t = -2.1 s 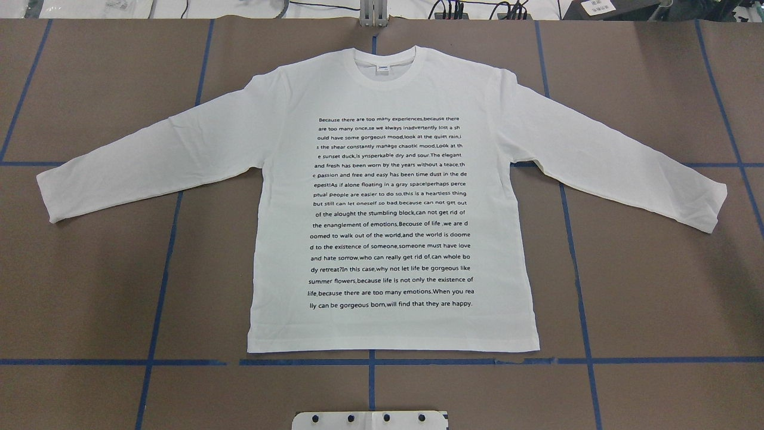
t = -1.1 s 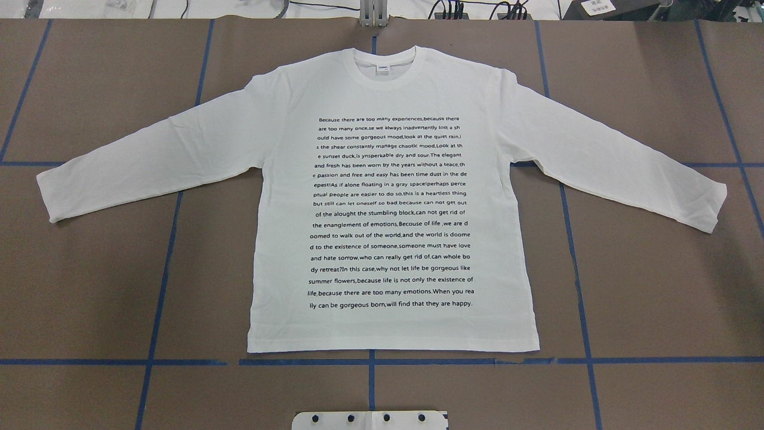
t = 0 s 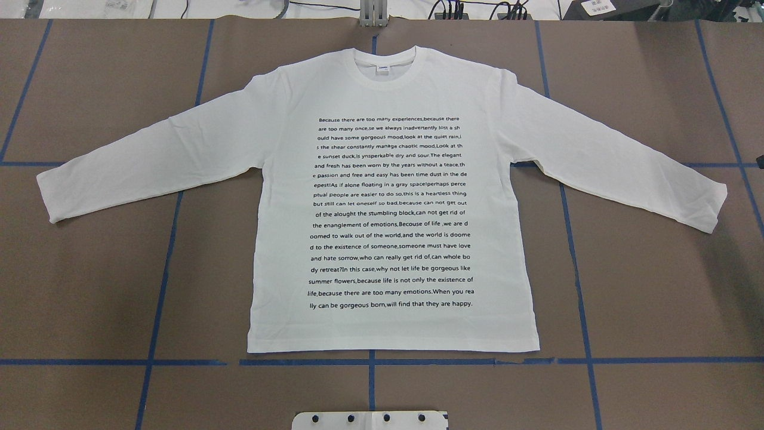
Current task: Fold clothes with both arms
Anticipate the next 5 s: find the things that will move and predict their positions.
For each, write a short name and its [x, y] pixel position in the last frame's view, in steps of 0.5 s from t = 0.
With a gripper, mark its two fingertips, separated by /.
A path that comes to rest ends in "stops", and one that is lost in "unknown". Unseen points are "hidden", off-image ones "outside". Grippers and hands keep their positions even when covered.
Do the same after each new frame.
white long-sleeve printed shirt: [387, 193] [387, 193] [387, 193] [387, 193] [387, 193] [387, 193] [387, 193] [387, 193] [381, 193] [374, 194] [364, 196]
robot's right gripper: [763, 165]/outside [729, 170]/outside [722, 174]/[758, 180] [711, 182]/[743, 187] [709, 187]/[737, 191] [714, 188]/[723, 190] [712, 185]/[713, 185] [699, 169]/[700, 169] [643, 139]/[644, 140] [506, 116]/[507, 116] [371, 104]/[372, 105]

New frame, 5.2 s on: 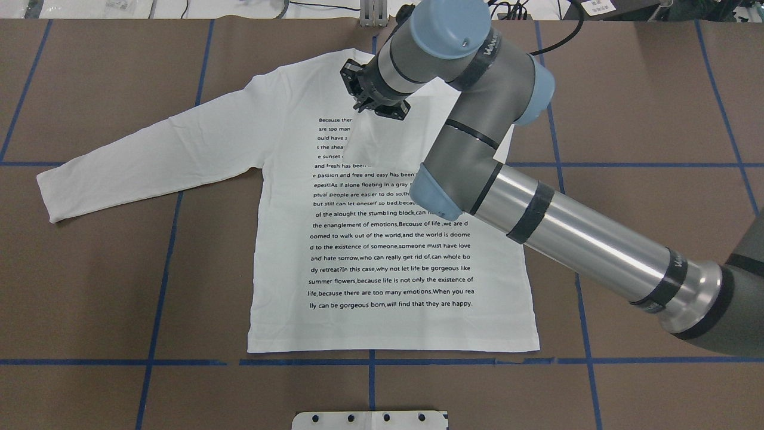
robot's left gripper: outside outside outside outside outside outside outside/[18, 156] [20, 171]/[49, 178] [23, 178]/[49, 184] [26, 180]/[51, 185] [30, 180]/[53, 186]
robot's right gripper: [338, 116]/[339, 116] [306, 136]/[307, 137] [286, 141]/[287, 141] [283, 141]/[285, 142] [263, 126]/[294, 147] [295, 105]/[335, 134] [334, 101]/[372, 131] [350, 104]/[387, 133] [452, 82]/[488, 112] [550, 79]/[586, 103] [566, 81]/[603, 105]

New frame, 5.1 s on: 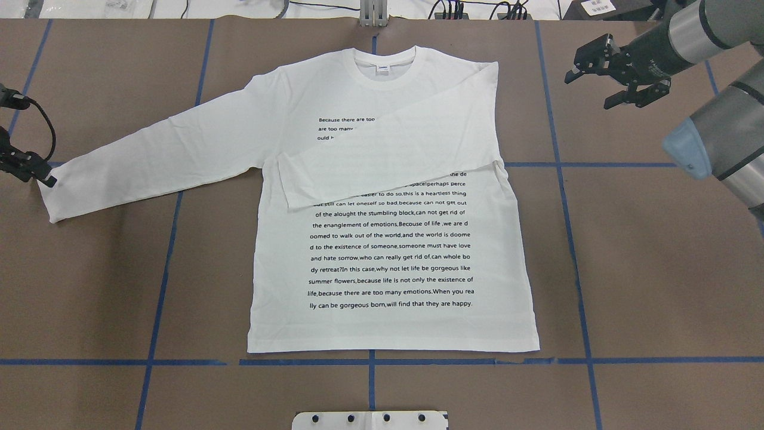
white long-sleeve printed shirt: [356, 197] [356, 197] [356, 197] [357, 197] [365, 197] [377, 200] [386, 203] stops
robot's left gripper: [31, 180]/[54, 185] [38, 182]/[53, 185] [46, 182]/[49, 183] [66, 168]/[66, 168] [107, 134]/[108, 134] [239, 127]/[240, 127] [385, 130]/[386, 130] [472, 165]/[473, 164] [481, 180]/[482, 180] [487, 186]/[491, 185] [450, 188]/[483, 175]
robot's right gripper: [567, 81]/[603, 104] [568, 79]/[605, 103] [573, 77]/[609, 102] [586, 76]/[622, 102] [620, 80]/[656, 102] [644, 81]/[680, 100] [651, 85]/[687, 104] [655, 89]/[691, 108] [657, 91]/[693, 109] [658, 92]/[694, 110] [630, 105]/[667, 124]

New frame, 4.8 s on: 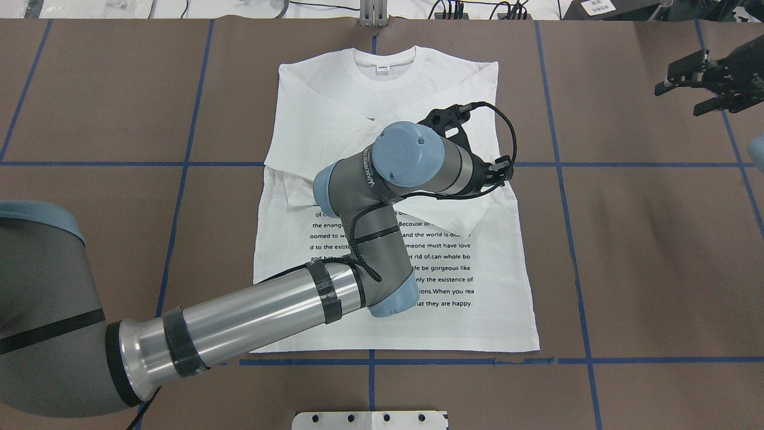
robot's left gripper: [474, 187]/[501, 177] [400, 190]/[432, 177] [336, 175]/[369, 162] [313, 162]/[345, 148] [310, 160]/[342, 147] [307, 162]/[339, 149] [305, 163]/[337, 150] stops
robot's right gripper: [648, 95]/[685, 114] [588, 131]/[625, 151] [524, 202]/[561, 227] [515, 261]/[551, 291] [527, 306]/[560, 337] [522, 328]/[555, 357] [518, 341]/[550, 367] [520, 350]/[548, 373] [523, 344]/[547, 364] [525, 341]/[542, 355] [516, 340]/[534, 354]

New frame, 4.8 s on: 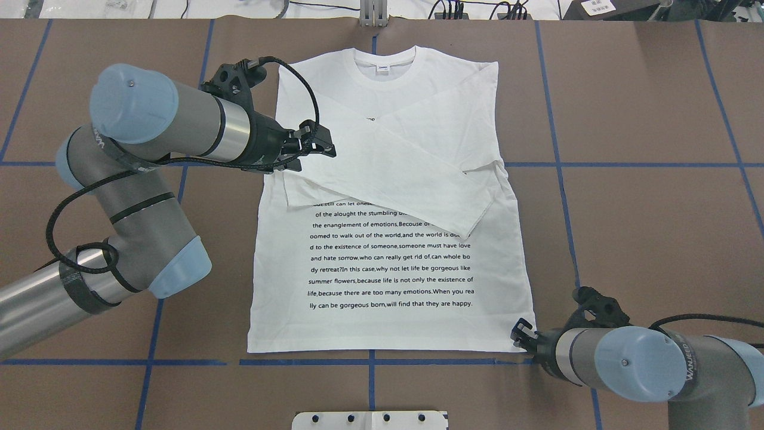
white long-sleeve printed shirt: [389, 207] [389, 207] [389, 207] [389, 207] [389, 207] [389, 207] [389, 207] [389, 207] [389, 207] [385, 220] [381, 233]
robot's left gripper: [302, 164]/[333, 151] [299, 166]/[331, 153] [299, 167]/[331, 153] [299, 166]/[331, 153] [290, 184]/[322, 170] [271, 283]/[305, 267] [247, 334]/[280, 319] [240, 351]/[269, 339] [247, 354]/[262, 347] [252, 352]/[252, 352] [239, 373]/[239, 373]
robot's right gripper: [518, 342]/[536, 356] [517, 339]/[534, 353] [520, 338]/[536, 351] [527, 343]/[528, 343] [528, 341]/[528, 341] [525, 342]/[525, 342] [524, 342]/[524, 342] [524, 342]/[524, 342] [524, 341]/[524, 342] [523, 341]/[524, 341] [517, 366]/[517, 366]

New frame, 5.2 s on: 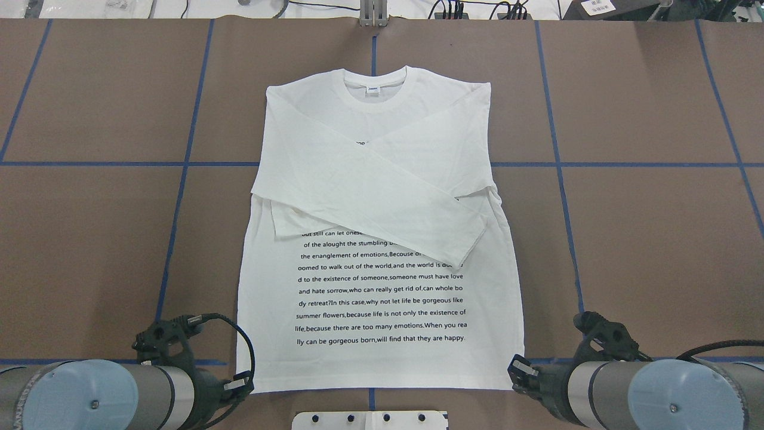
white long-sleeve printed shirt: [380, 238] [381, 255] [380, 243] [380, 214] [380, 189] [379, 176] [377, 167] [375, 160] stops
robot's left gripper: [241, 391]/[241, 391] [245, 412]/[245, 412] [252, 366]/[252, 366] [258, 272]/[258, 272] [263, 176]/[263, 176] [254, 119]/[254, 119] [253, 91]/[253, 91] [259, 91]/[260, 91] [265, 97]/[266, 97] [256, 96]/[265, 93] [248, 96]/[267, 90]
robot's right gripper: [517, 383]/[517, 383] [530, 403]/[530, 403] [540, 330]/[540, 330] [509, 257]/[509, 257] [516, 181]/[517, 181] [514, 129]/[514, 129] [501, 105]/[501, 105] [498, 104]/[498, 104] [495, 104]/[495, 104] [488, 93]/[500, 99] [490, 109]/[510, 122]

